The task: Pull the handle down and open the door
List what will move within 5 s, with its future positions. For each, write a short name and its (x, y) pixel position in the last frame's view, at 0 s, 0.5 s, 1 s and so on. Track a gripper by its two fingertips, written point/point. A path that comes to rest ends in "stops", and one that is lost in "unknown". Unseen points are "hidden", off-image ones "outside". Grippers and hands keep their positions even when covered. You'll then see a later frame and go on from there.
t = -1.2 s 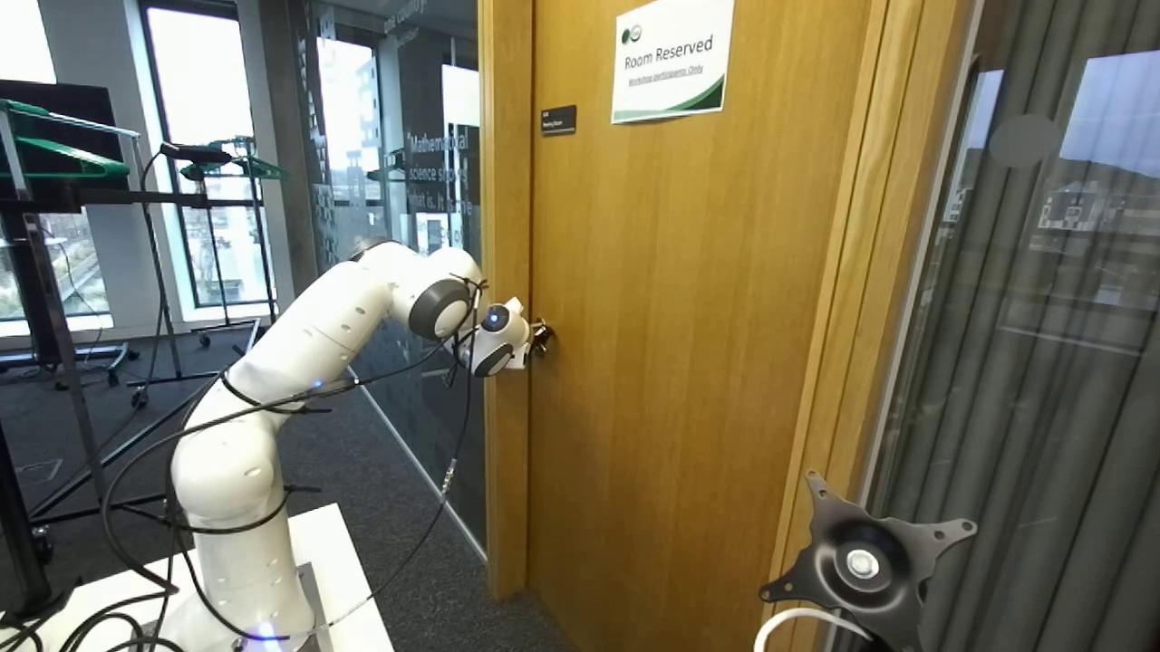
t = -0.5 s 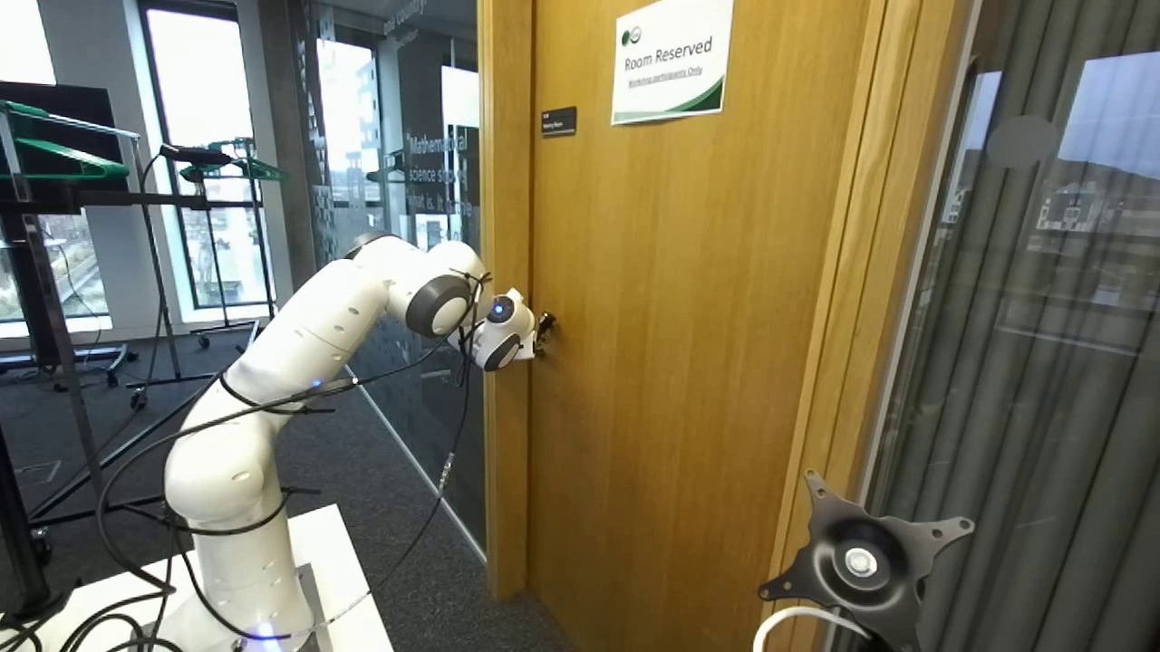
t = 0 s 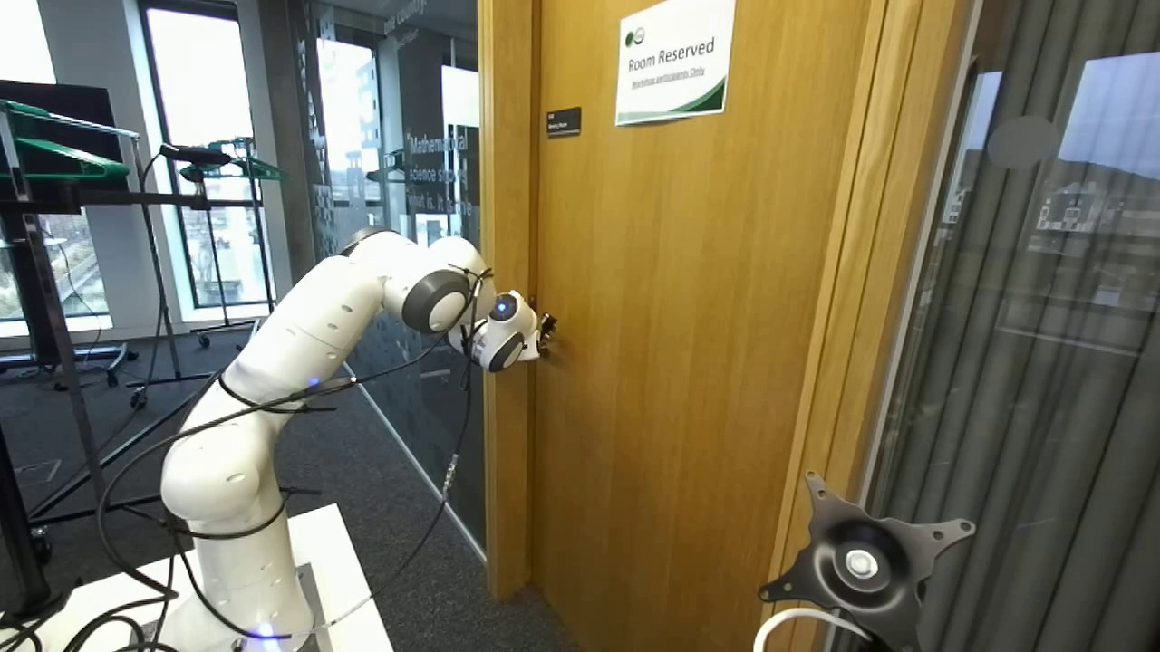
gripper: (535, 353)/(553, 329) (533, 355)/(549, 330) (540, 354)/(553, 329) (542, 354)/(555, 329) (559, 352)/(569, 324) (563, 315)/(569, 287) (536, 326)/(546, 300) (541, 330)/(550, 304) (583, 342)/(589, 315) (595, 334)/(598, 306) (598, 342)/(599, 316)

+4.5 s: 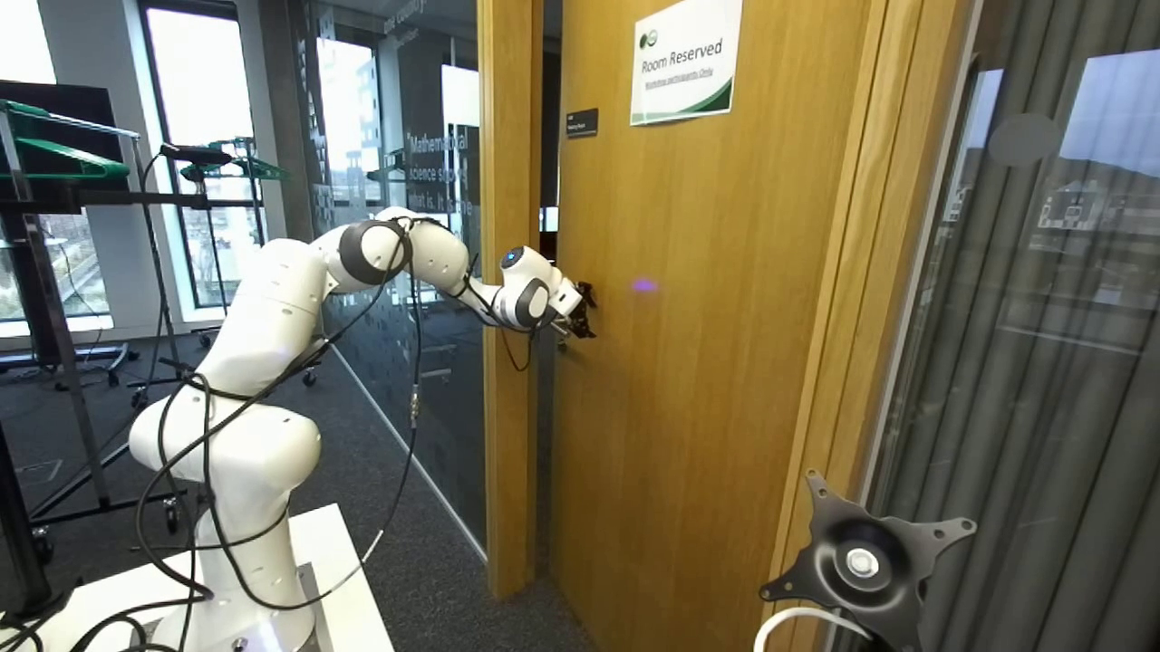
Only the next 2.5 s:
wooden door: (689, 312) (693, 310) (698, 310) (704, 309) (708, 309) (713, 308)
gripper: (595, 333)/(598, 306) (598, 344)/(599, 317) (603, 351)/(604, 326) (609, 358)/(611, 332) (581, 325)/(583, 298) (569, 309)/(572, 282)

